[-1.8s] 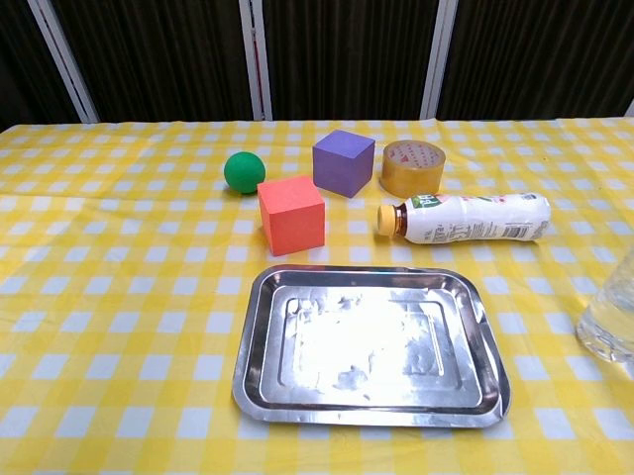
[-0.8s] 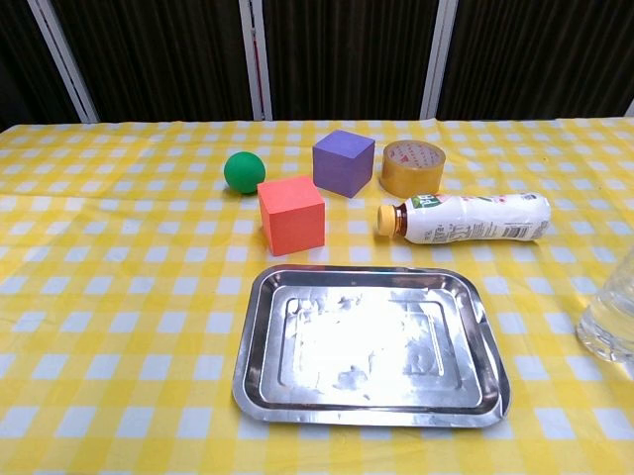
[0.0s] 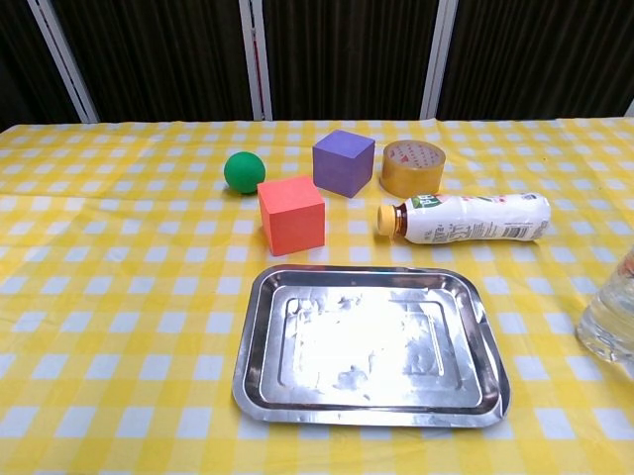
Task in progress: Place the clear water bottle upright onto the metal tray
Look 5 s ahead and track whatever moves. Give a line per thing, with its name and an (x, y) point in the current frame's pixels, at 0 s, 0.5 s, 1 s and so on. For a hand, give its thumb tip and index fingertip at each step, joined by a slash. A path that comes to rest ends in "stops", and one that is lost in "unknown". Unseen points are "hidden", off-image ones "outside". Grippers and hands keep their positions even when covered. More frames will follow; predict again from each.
clear water bottle: (616, 307) (615, 287) (597, 237) (508, 260) (512, 188) (540, 119) (549, 200) (547, 188) (603, 130) (573, 162) (593, 191)
robot hand with orange fingertips: (632, 327)/(619, 271) (632, 312)/(617, 258) (590, 298)/(568, 241) (491, 343)/(473, 283) (496, 277)/(473, 223) (527, 211)/(497, 162) (539, 301)/(505, 249) (527, 287)/(494, 236) (616, 172)/(583, 123) (575, 232)/(533, 177) (615, 226)/(584, 173)

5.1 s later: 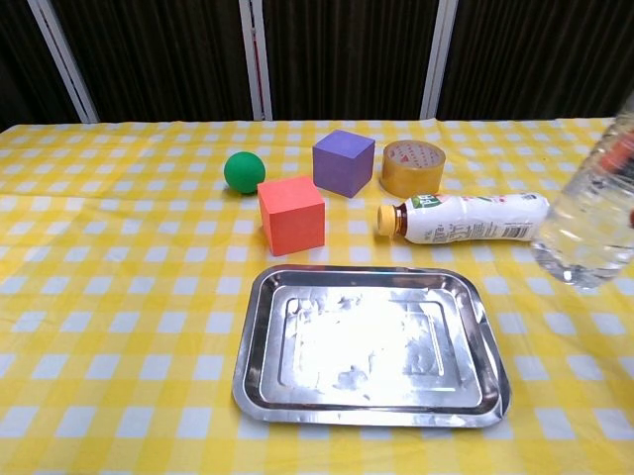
clear water bottle: (600, 196) hidden (569, 206) (583, 196) (596, 246) (491, 245) (424, 237) (426, 252) (417, 278) (411, 294) (419, 292)
robot hand with orange fingertips: (629, 220)/(601, 167) outside (555, 293)/(512, 235) (578, 265)/(554, 213) (612, 299)/(577, 242) (478, 322)/(459, 259) (392, 323)/(389, 263) (397, 328)/(397, 272) (391, 356)/(388, 297) (400, 369)/(387, 300) (488, 375)/(452, 299)

